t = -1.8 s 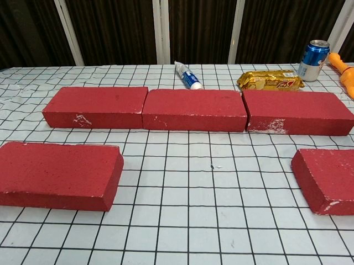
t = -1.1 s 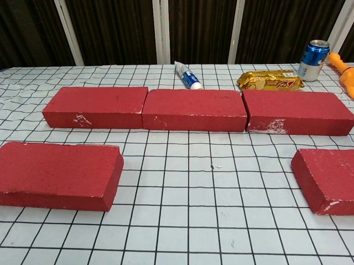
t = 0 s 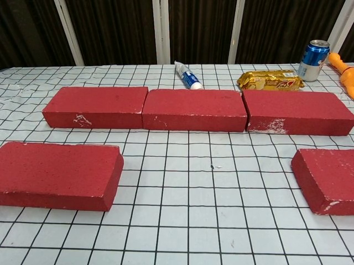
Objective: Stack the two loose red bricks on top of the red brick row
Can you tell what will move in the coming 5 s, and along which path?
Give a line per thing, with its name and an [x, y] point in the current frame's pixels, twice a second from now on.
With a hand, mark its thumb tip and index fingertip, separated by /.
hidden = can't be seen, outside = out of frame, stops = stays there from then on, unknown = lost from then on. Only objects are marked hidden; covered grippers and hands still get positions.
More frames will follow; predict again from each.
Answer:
red brick with chipped edges: [340, 181] [340, 181] [340, 181] [337, 181] [321, 126] [297, 80] [254, 77] [248, 87] [247, 92] stops
right robot hand: outside [353, 196]/[352, 142] [353, 200]/[352, 146] [353, 202]/[350, 150] [337, 143]/[324, 95] [311, 93]/[291, 51] [255, 86]/[241, 53] [248, 97]/[238, 66] [247, 101]/[237, 71] stops

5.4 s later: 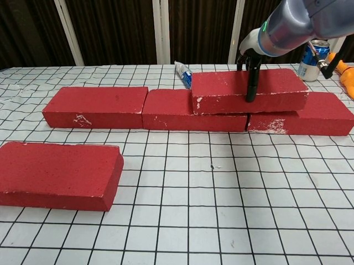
left robot hand: outside outside outside outside outside outside outside outside outside [0, 166]/[33, 112] [6, 192]/[59, 134]
right robot hand: [249, 102]/[240, 71] [247, 102]/[239, 71] [247, 102]/[239, 71] [247, 103]/[239, 71] [245, 100]/[237, 66] [256, 80]/[245, 40] [323, 80]/[310, 21] outside outside outside outside

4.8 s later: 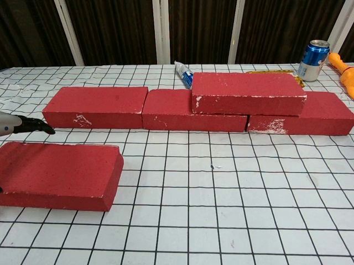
red brick: [54, 176] [58, 176] [61, 176] [61, 175] [61, 174] [62, 169] [63, 154] [71, 119] [88, 75] [105, 65] [120, 82]
left robot hand: [1, 190]/[54, 133] [11, 192]/[65, 135] [17, 192]/[69, 134] [19, 196]/[71, 139] [22, 197]/[72, 140] [24, 189]/[73, 132] [27, 171]/[74, 116] [37, 135]/[80, 80] [58, 88]/[95, 33] [81, 74]/[114, 28] [99, 90]/[127, 53]

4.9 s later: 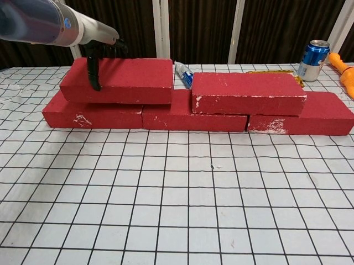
red brick: [119, 81] [123, 84] [128, 86] [133, 87] [135, 89] [138, 90] stops
left robot hand: [98, 89]/[127, 52] [103, 92]/[131, 56] [108, 94]/[135, 59] [113, 95]/[139, 59] [116, 97]/[142, 60] [117, 97]/[144, 61] [119, 98]/[145, 62] [120, 93]/[146, 56] [50, 93]/[81, 49] [47, 111]/[76, 76] [59, 118]/[86, 85]

